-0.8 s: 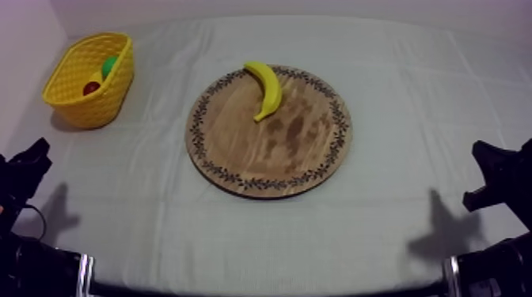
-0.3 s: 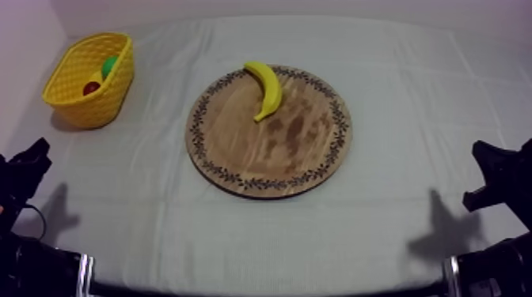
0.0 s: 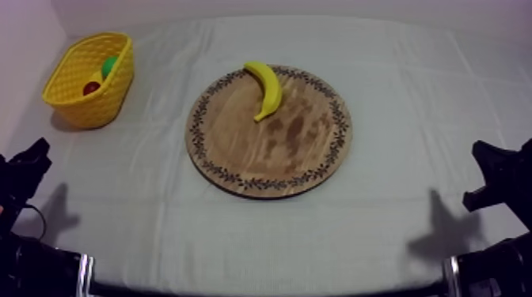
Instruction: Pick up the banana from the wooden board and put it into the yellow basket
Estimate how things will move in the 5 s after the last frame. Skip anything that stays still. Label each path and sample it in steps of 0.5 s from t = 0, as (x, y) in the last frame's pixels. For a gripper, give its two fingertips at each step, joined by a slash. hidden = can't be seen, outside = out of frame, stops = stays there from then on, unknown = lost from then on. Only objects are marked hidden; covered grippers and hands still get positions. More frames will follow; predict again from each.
robot's left gripper: (44, 144)/(44, 144) (44, 144)/(45, 144) (42, 136)/(42, 136) (31, 81)/(31, 81) (72, 23)/(73, 23) outside outside (202, 32)/(244, 33) (210, 49)/(263, 51) (230, 73)/(278, 78) (243, 84)/(285, 89)

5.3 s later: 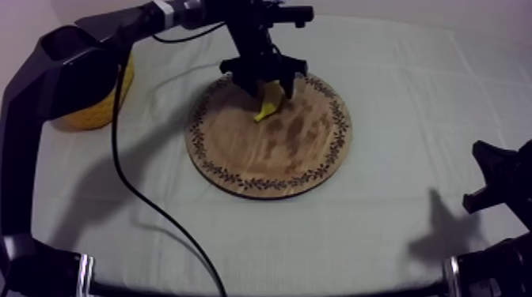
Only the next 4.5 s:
yellow banana: (269, 90) (264, 77) (257, 53) hidden hidden (64, 24) (72, 63) (95, 82) stops
dark red round fruit: hidden hidden (91, 90) (91, 90) (91, 90) (91, 90) (92, 87) (97, 70) (92, 75) (94, 74)
robot's left gripper: (247, 87)/(280, 92) (253, 90)/(270, 92) (242, 53)/(261, 54) outside outside (54, 36)/(71, 33) (46, 50)/(75, 43) (24, 20)/(52, 9) (4, 26)/(7, 25) (18, 110)/(18, 110)

